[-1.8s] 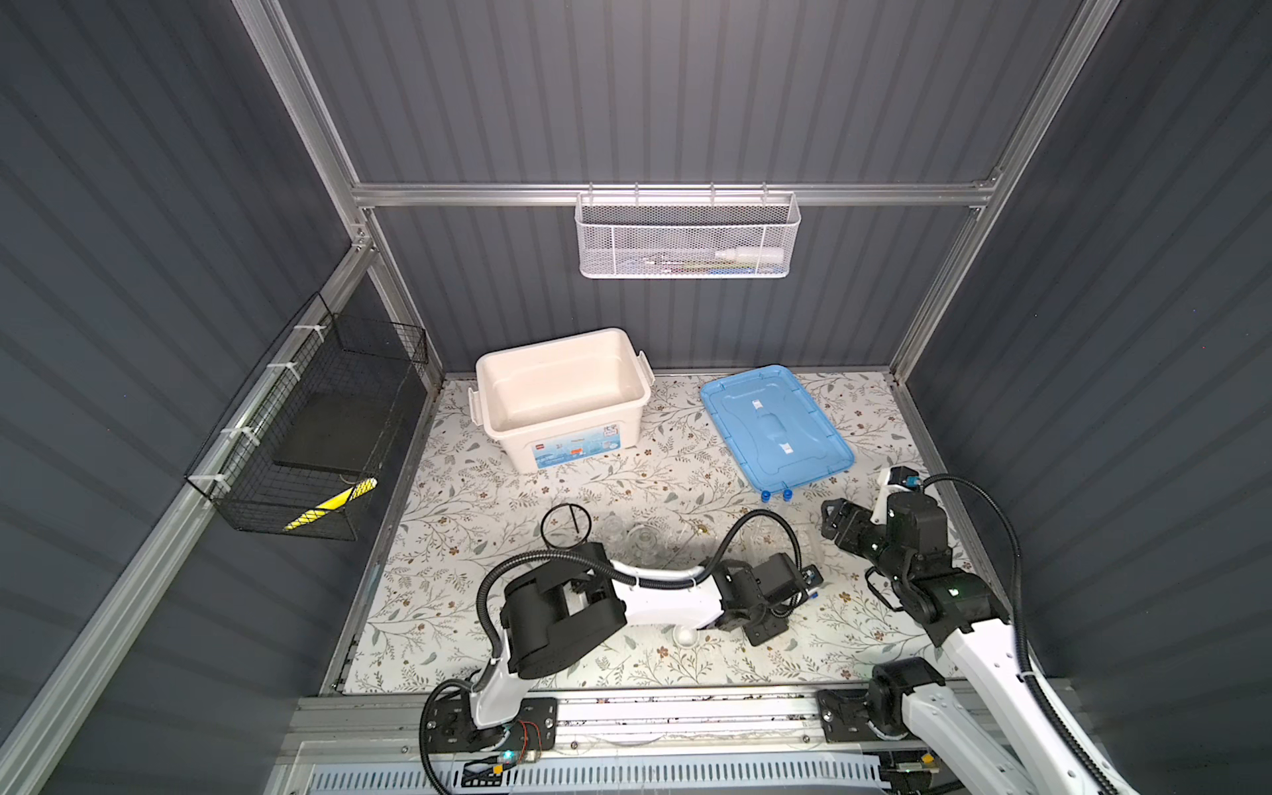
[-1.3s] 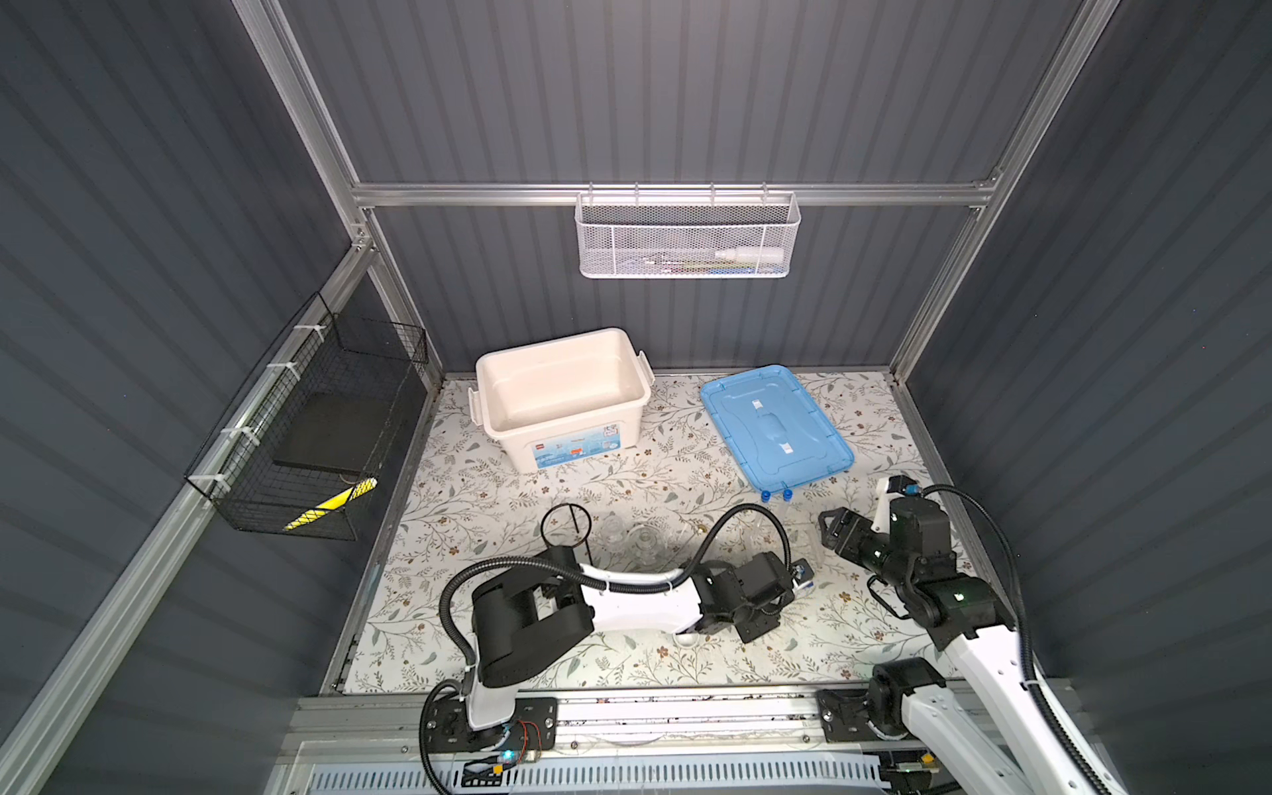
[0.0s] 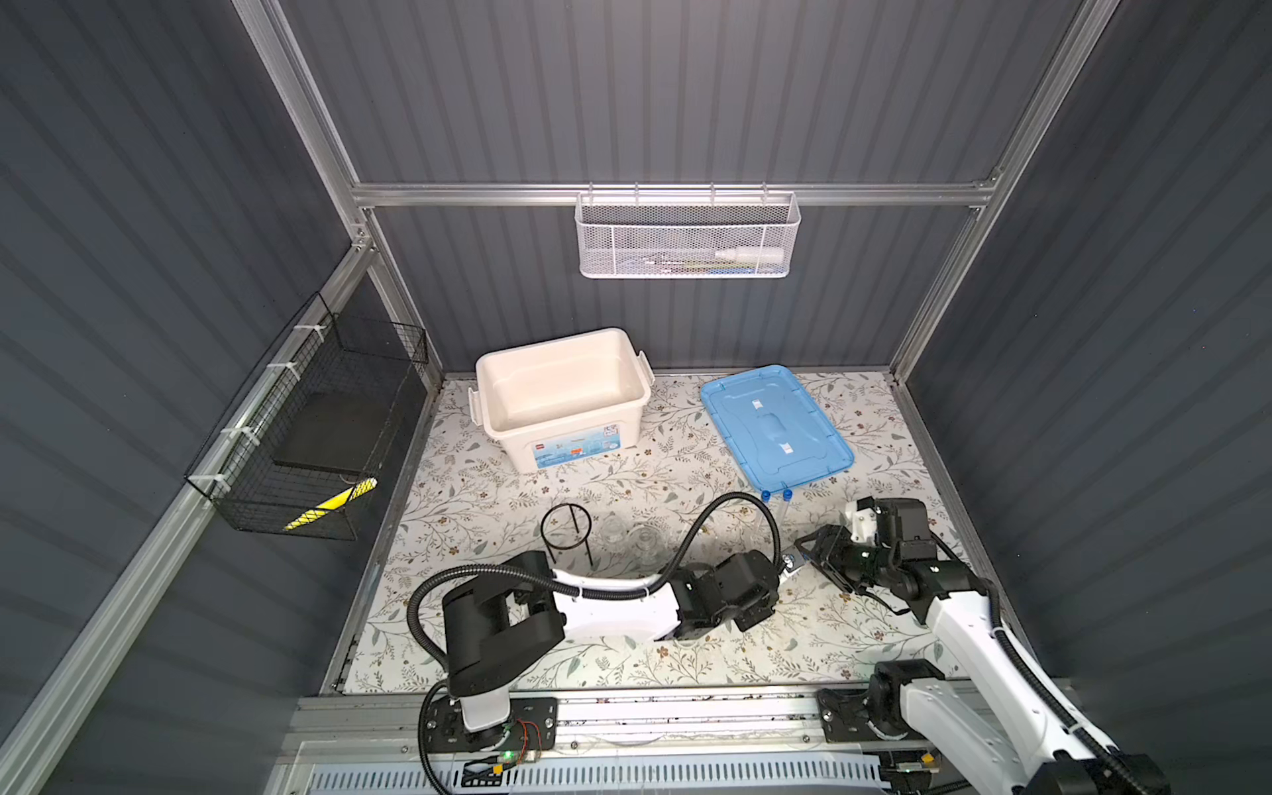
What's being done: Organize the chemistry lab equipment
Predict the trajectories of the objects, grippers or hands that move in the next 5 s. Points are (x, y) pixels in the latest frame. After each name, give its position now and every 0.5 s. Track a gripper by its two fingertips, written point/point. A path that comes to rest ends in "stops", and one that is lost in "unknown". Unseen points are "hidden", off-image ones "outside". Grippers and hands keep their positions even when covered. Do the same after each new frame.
blue-capped test tube: (793, 568) (793, 567) (793, 566) (795, 565) (818, 546) (845, 522) (843, 507) (832, 502) (825, 505) (817, 509) (812, 513)
left gripper: (781, 582)/(775, 574) (781, 582)/(775, 574) (781, 582)/(775, 574) (782, 588)/(770, 572) (772, 594)/(731, 547) (758, 589)/(702, 533) stops
right gripper: (799, 541)/(813, 568) (799, 543)/(812, 567) (799, 545)/(810, 564) (800, 546)/(808, 557) (825, 525)/(829, 533) (849, 498)/(851, 507) (842, 485)/(845, 495) (827, 483)/(832, 492) (819, 487)/(825, 495) (810, 492)/(817, 497) (804, 497)/(812, 501)

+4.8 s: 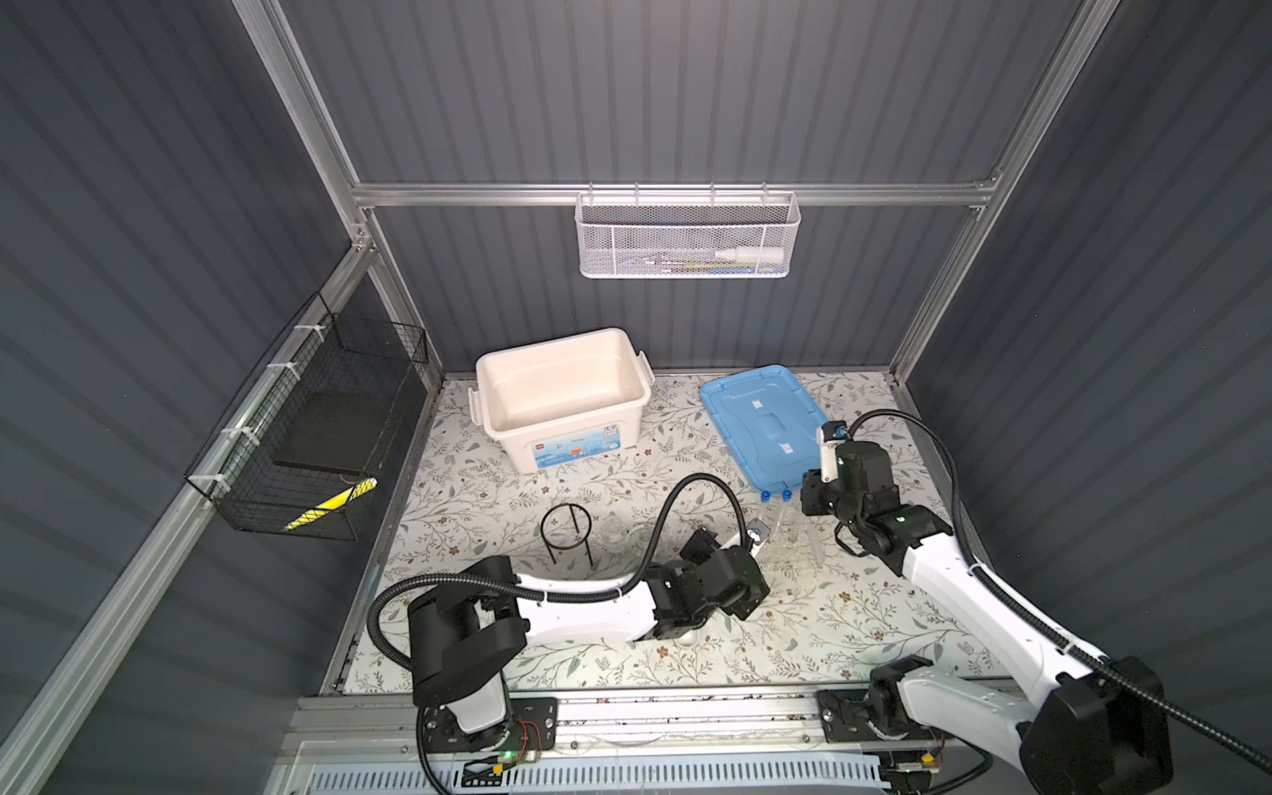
left gripper: (765, 590)/(708, 531) (765, 590)/(708, 531) (765, 590)/(708, 531) (765, 590)/(708, 531) (765, 590)/(708, 531) (765, 590)/(708, 531) (759, 580)/(698, 527) (743, 543)/(675, 506) (697, 510)/(627, 485) (582, 451)/(514, 437) (521, 417)/(479, 410)
right gripper: (805, 495)/(813, 499) (805, 496)/(813, 501) (810, 488)/(817, 499) (801, 483)/(809, 505) (799, 483)/(809, 507) (799, 481)/(809, 507) (799, 475)/(807, 503) (801, 462)/(807, 494) stops

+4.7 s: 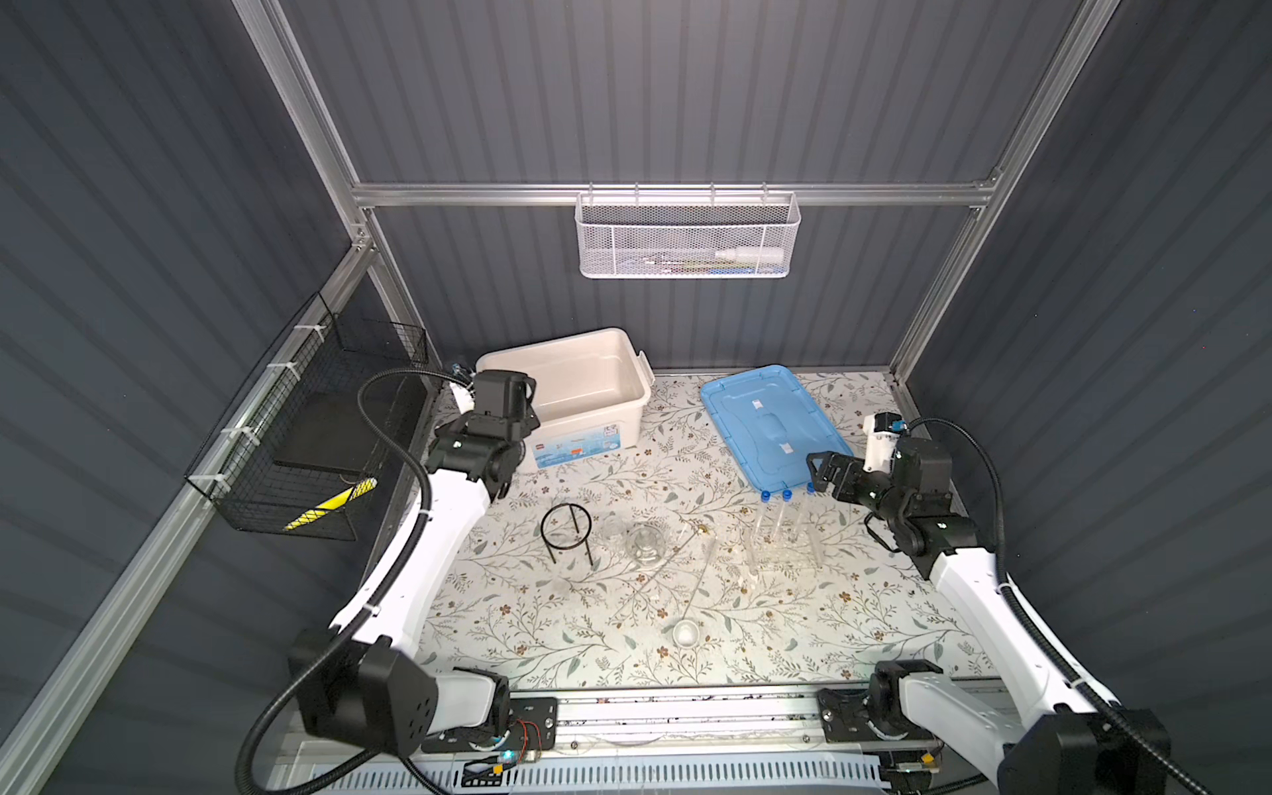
white plastic bin: (562, 399) (562, 399) (564, 399) (576, 396) (593, 399) (612, 411) (628, 421) (634, 427) stops
left gripper: (531, 419)/(473, 409) (515, 415)/(483, 411) (506, 413)/(493, 411) (511, 412)/(502, 410) (524, 414)/(514, 412) (543, 421)/(533, 419) (559, 433)/(549, 431) (562, 441)/(553, 439) (566, 443)/(556, 441) (571, 447)/(561, 445) (576, 449)/(558, 447)

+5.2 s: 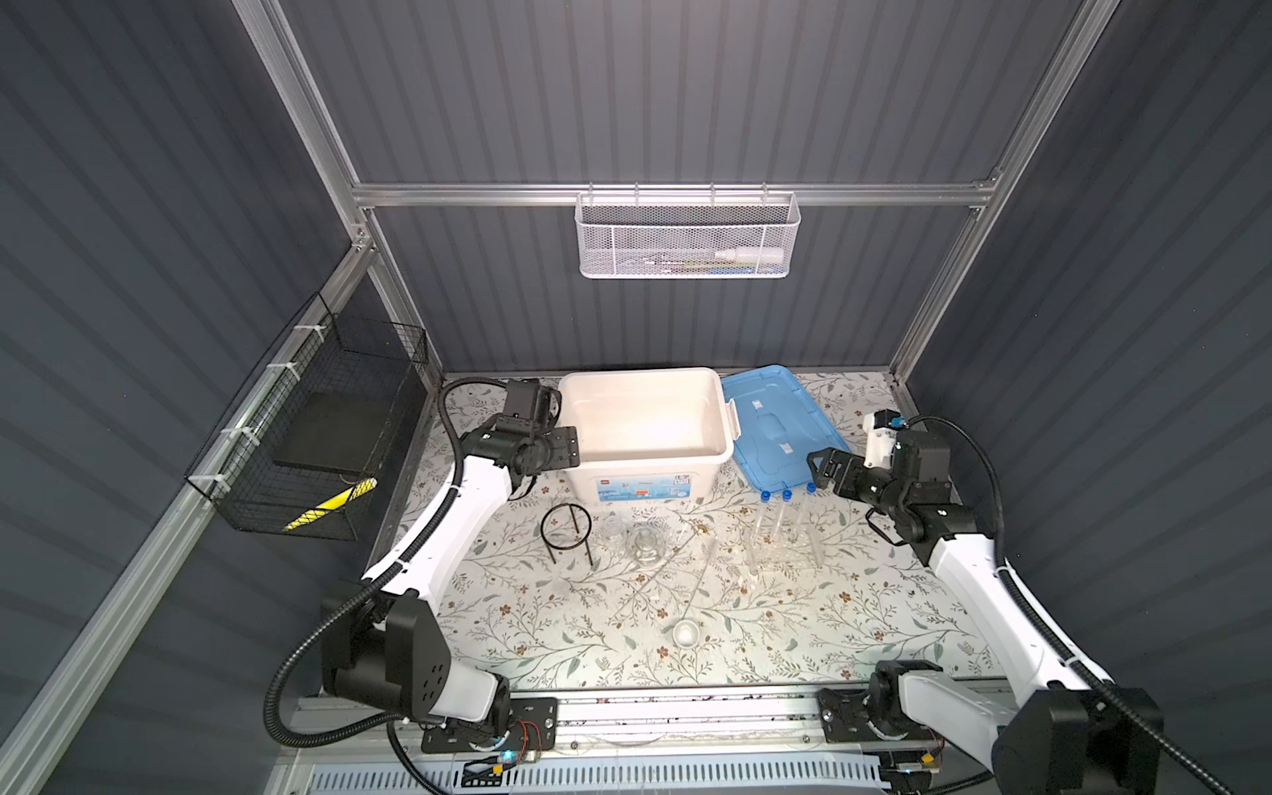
clear glass beaker: (646, 539) (646, 539) (646, 539) (646, 539) (646, 539) (646, 539) (646, 539) (648, 540) (651, 536) (661, 521) (674, 503)
left gripper: (578, 449)/(554, 447) (614, 471)/(584, 467) (662, 526)/(632, 510) (664, 545)/(636, 527) (661, 553)/(636, 537) (657, 554)/(640, 542) (656, 553)/(644, 545) (658, 553)/(646, 545) (660, 548)/(648, 540) (668, 532)/(656, 524) (676, 516)/(664, 508)

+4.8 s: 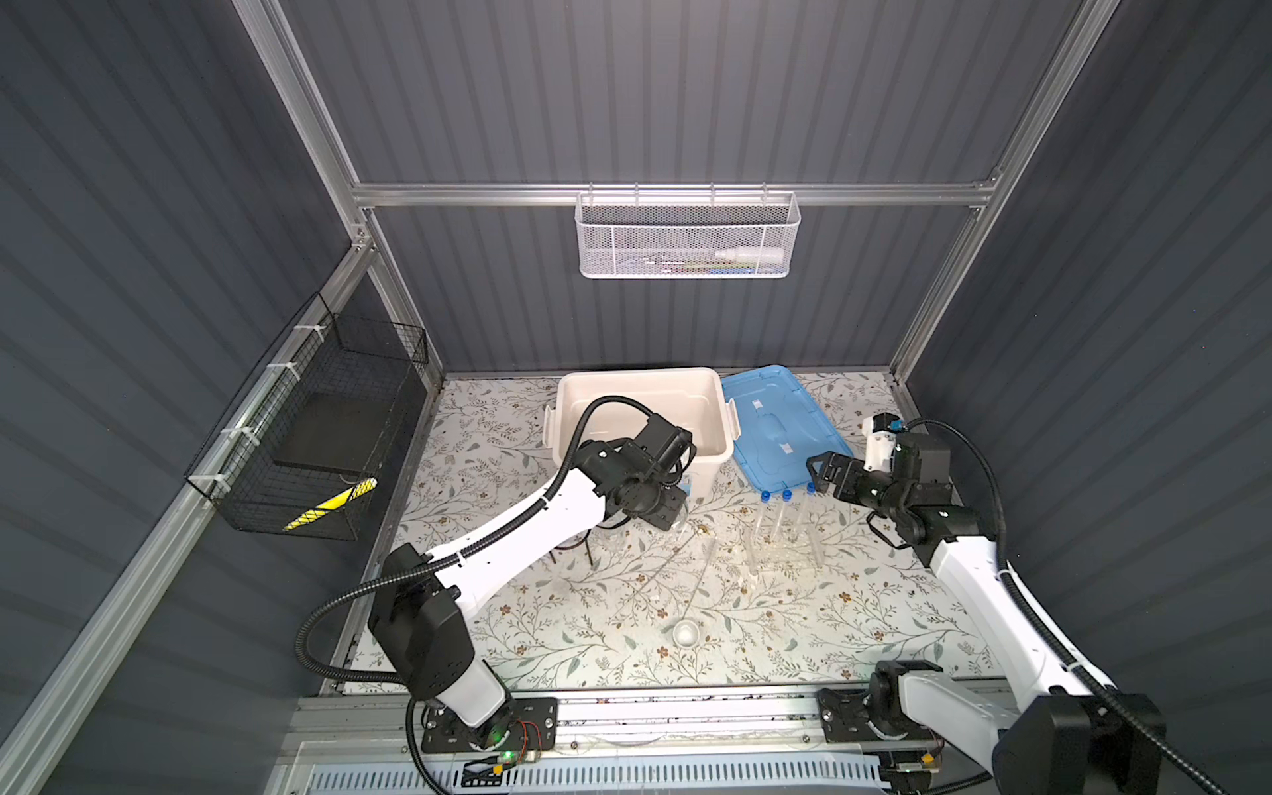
clear glass beaker: (670, 511) (680, 491) (696, 459) (694, 431) (690, 435) hidden hidden hidden hidden hidden hidden
left gripper: (674, 523)/(662, 515) (680, 505)/(668, 497) (692, 471)/(680, 463) (692, 439)/(680, 431) (693, 443)/(681, 435) (694, 451)/(682, 443) (697, 458)/(685, 450) (700, 457)/(688, 449) (712, 455)/(680, 443) (708, 435)/(674, 417) (698, 479)/(666, 465)

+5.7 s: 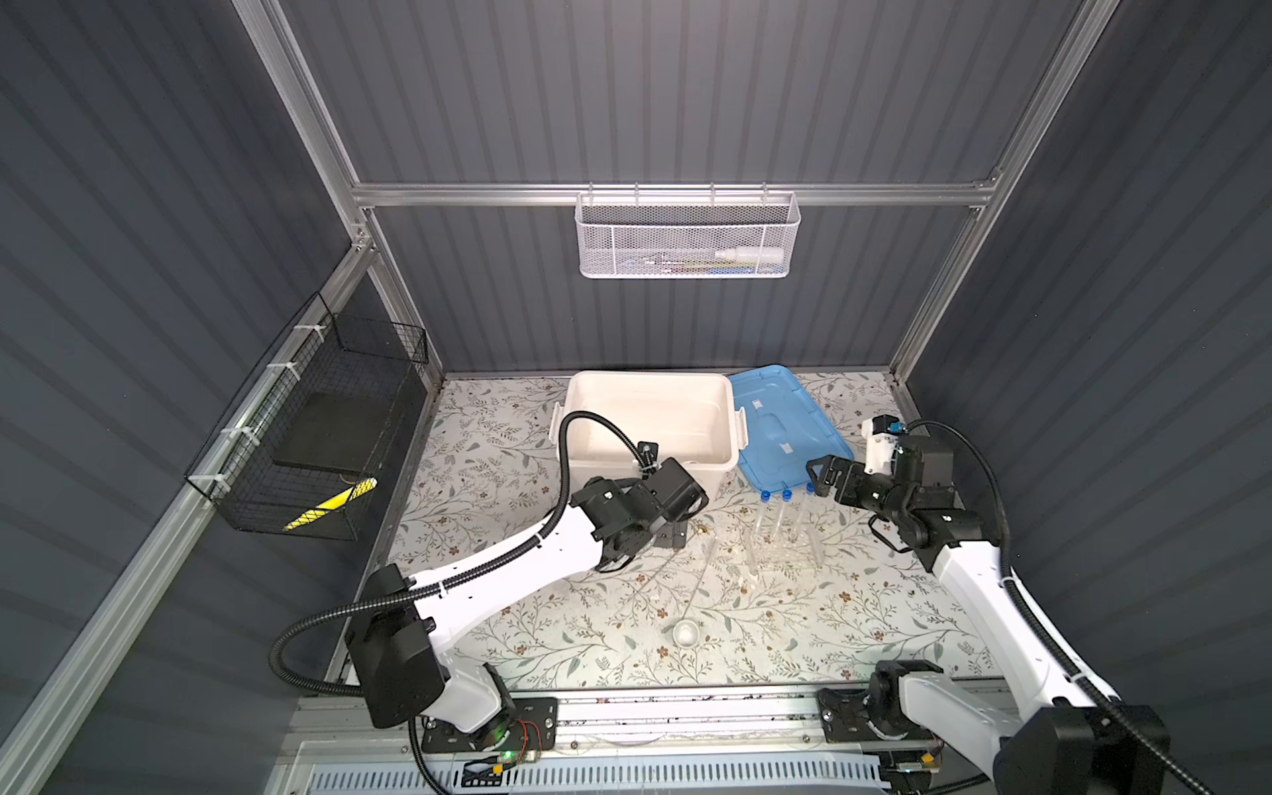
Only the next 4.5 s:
left gripper: (684, 541)/(656, 533) (664, 558)/(634, 551) (656, 549)/(626, 541) (656, 545)/(626, 537) (646, 537)/(616, 529) (644, 543)/(616, 535) (644, 545)/(616, 537) (646, 543)/(618, 535) (644, 543)/(616, 535) (652, 553)/(624, 545)

